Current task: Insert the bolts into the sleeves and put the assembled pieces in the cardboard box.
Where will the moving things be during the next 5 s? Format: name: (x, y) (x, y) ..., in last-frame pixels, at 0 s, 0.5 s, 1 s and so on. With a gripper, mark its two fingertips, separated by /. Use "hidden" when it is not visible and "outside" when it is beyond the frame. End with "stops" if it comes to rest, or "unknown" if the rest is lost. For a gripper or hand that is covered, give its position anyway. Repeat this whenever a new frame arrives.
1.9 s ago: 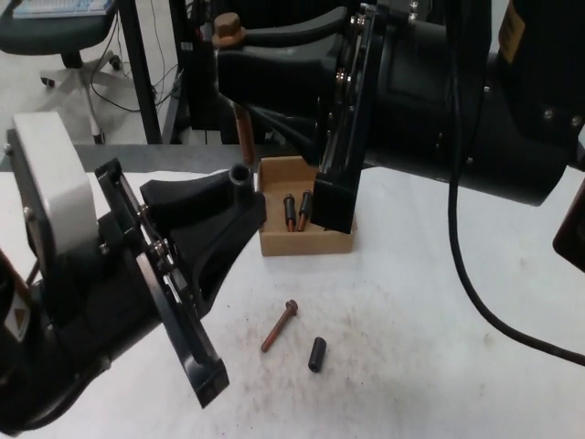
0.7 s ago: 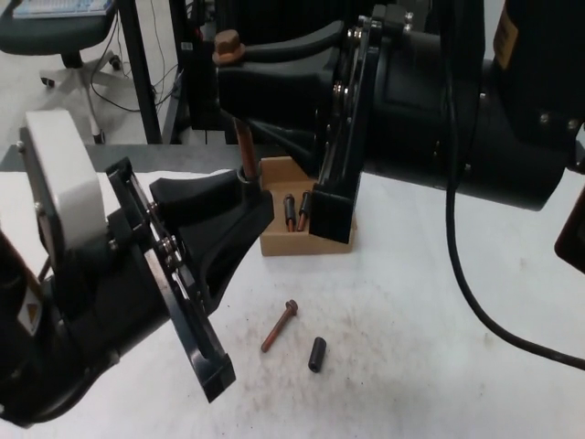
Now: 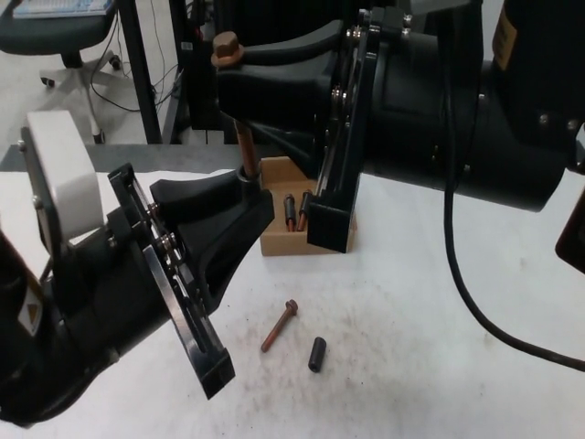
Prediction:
rusty bolt: (239, 105) (239, 100) (239, 97) (239, 96) (234, 102) (226, 111) (227, 122) (230, 135) (233, 148) (257, 154) (288, 168)
black sleeve: (250, 188) (250, 184) (250, 182) (250, 182) (246, 173) (239, 158) hidden hidden hidden hidden (289, 159)
left gripper: (242, 181)/(266, 203) (242, 177)/(267, 199) (242, 175)/(267, 197) (242, 175)/(267, 197) (238, 166)/(264, 187) (232, 151)/(259, 172) (227, 145)/(254, 166) (223, 140)/(249, 163) (219, 135)/(244, 159) (246, 138)/(266, 154) (281, 155)/(297, 162)
right gripper: (237, 69)/(229, 90) (237, 64)/(228, 86) (237, 62)/(228, 84) (237, 61)/(228, 83) (233, 65)/(224, 88) (225, 73)/(216, 98) (229, 78)/(216, 110) (235, 82)/(218, 123) (242, 87)/(220, 136) (338, 90)/(325, 121) (435, 124)/(431, 139)

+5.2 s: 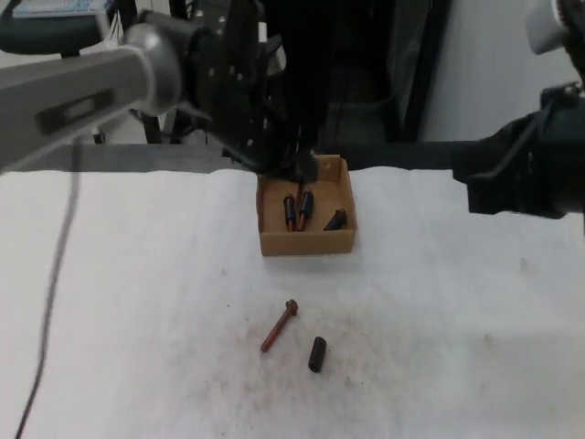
rusty bolt: (303, 180) (311, 187) (320, 216) (317, 216) (314, 216) (314, 216) (314, 216) (314, 216) hidden hidden hidden
black sleeve: (303, 171) (313, 180) (322, 211) (319, 211) (315, 211) (315, 211) (315, 211) (315, 211) hidden hidden hidden
left gripper: (295, 170)/(312, 174) (304, 181)/(319, 181) (303, 186)/(327, 185) (262, 207)/(290, 208) (222, 229)/(253, 230) (245, 298)/(263, 300) (276, 268)/(290, 275) (282, 304)/(295, 312) (291, 316)/(307, 325) (300, 328)/(319, 337) (309, 338)/(328, 347)
right gripper: (461, 157)/(459, 170) (481, 161)/(478, 175) (481, 163)/(478, 177) (483, 175)/(480, 188) (485, 187)/(483, 200) (486, 187)/(484, 202) (487, 194)/(484, 208) stops

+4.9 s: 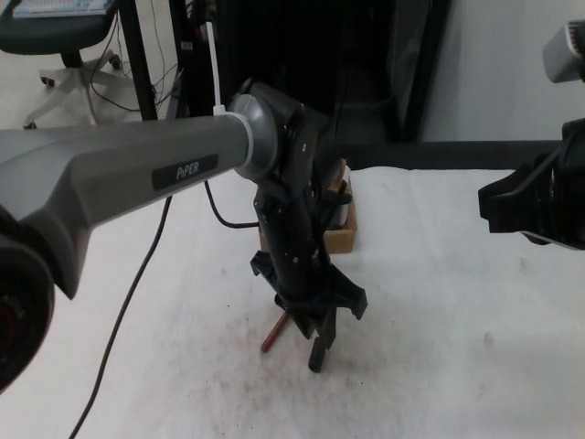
black sleeve: (317, 355) (317, 355) (316, 356) (323, 360) (321, 360) (324, 362) (323, 361) (324, 365) (330, 359) (340, 346) (350, 333)
left gripper: (308, 338)/(328, 348) (311, 340)/(326, 347) (314, 342)/(324, 346) (320, 356)/(327, 359) (307, 357)/(333, 368) (321, 355)/(333, 359) (314, 360)/(339, 369) (318, 367)/(335, 364) (315, 351)/(330, 343) (306, 319)/(325, 312) (298, 286)/(321, 280)

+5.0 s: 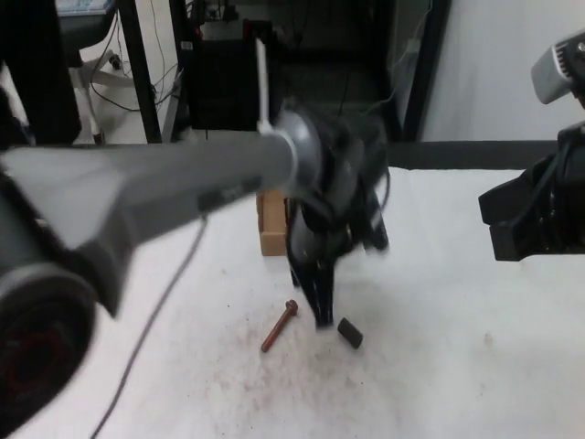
rusty bolt: (280, 326) (280, 326) (280, 326) (281, 327) (283, 329) (287, 335) (296, 336) (300, 295) (216, 254) (103, 240) (91, 258)
left gripper: (298, 286)/(321, 280) (278, 321)/(293, 327) (287, 319)/(299, 325) (287, 320)/(299, 326) (284, 326)/(295, 331) (287, 334)/(298, 340) (295, 334)/(306, 341) (297, 290)/(309, 297) (215, 236)/(228, 247) (105, 205)/(119, 221) (93, 223)/(106, 241)
right gripper: (487, 200)/(485, 216) (487, 200)/(485, 216) (487, 204)/(486, 220) (488, 206)/(487, 221) (488, 206)/(487, 222) (488, 207)/(487, 222) (488, 207)/(487, 222) (481, 215)/(482, 230) (421, 258)/(428, 265) (346, 310)/(360, 307) (341, 315)/(359, 326)

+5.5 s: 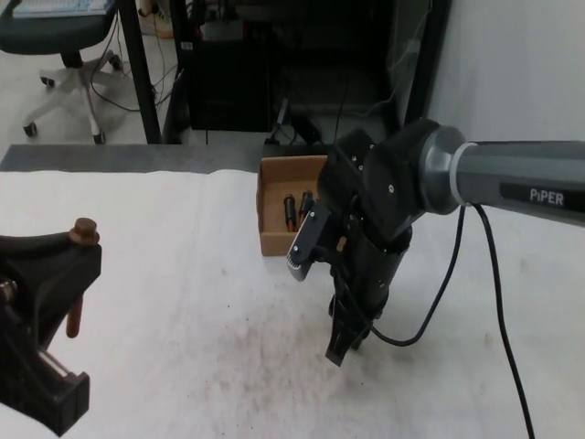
rusty bolt: (80, 277) (82, 287) (83, 289) (83, 277) (78, 243) (70, 196) (63, 149) (206, 58) (313, 2) (355, 7) (375, 21)
black sleeve: (350, 333) (352, 333) (354, 331) (356, 327) (351, 297) (341, 250) (332, 203) (389, 224) (409, 185) (380, 115) (367, 129)
left gripper: (80, 241)/(93, 260) (83, 252)/(97, 270) (84, 254)/(98, 272) (82, 242)/(97, 259) (75, 208)/(90, 226) (63, 162)/(81, 180) (52, 115)/(71, 134) outside outside outside (369, 0)/(383, 0)
right gripper: (336, 320)/(357, 345) (337, 324)/(363, 344) (344, 328)/(374, 341) (346, 325)/(374, 337) (342, 293)/(364, 306) (334, 243)/(349, 259) (326, 194)/(335, 212) (393, 212)/(391, 237) (417, 171)/(411, 202) (389, 101)/(385, 136) (378, 116)/(373, 149)

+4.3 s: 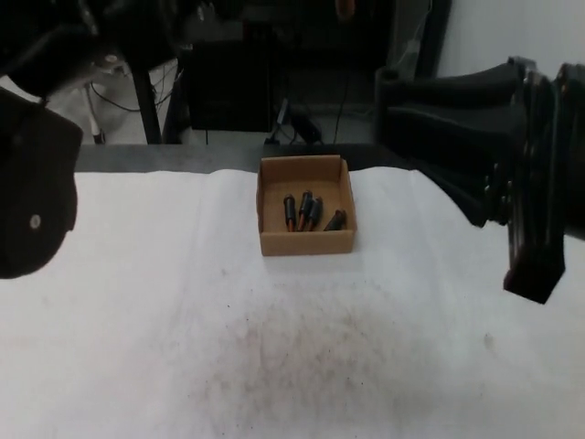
rusty bolt: (345, 0) (370, 17) (375, 24) (375, 20) (378, 27) (378, 34) (377, 46) (376, 69) (373, 87) (374, 132) (374, 103)
black sleeve: (387, 107) (369, 127) (372, 125) (372, 132) (373, 128) (373, 128) (373, 131) (372, 132) (372, 130) (375, 123) (374, 96)
left gripper: outside (368, 0)/(382, 0) (371, 0)/(385, 1) (370, 0)/(384, 0) (373, 0)/(387, 4) (373, 0)/(388, 9) (373, 4)/(387, 18) (374, 16)/(388, 35) (369, 18)/(387, 40) (352, 23)/(379, 50) outside
right gripper: (395, 93)/(391, 128) (380, 113)/(374, 147) (383, 111)/(377, 144) (383, 118)/(376, 152) (384, 115)/(377, 148) (384, 114)/(377, 148) (384, 116)/(376, 150) (383, 118)/(375, 151) (383, 115)/(375, 148) (386, 109)/(377, 140) (382, 84)/(375, 106)

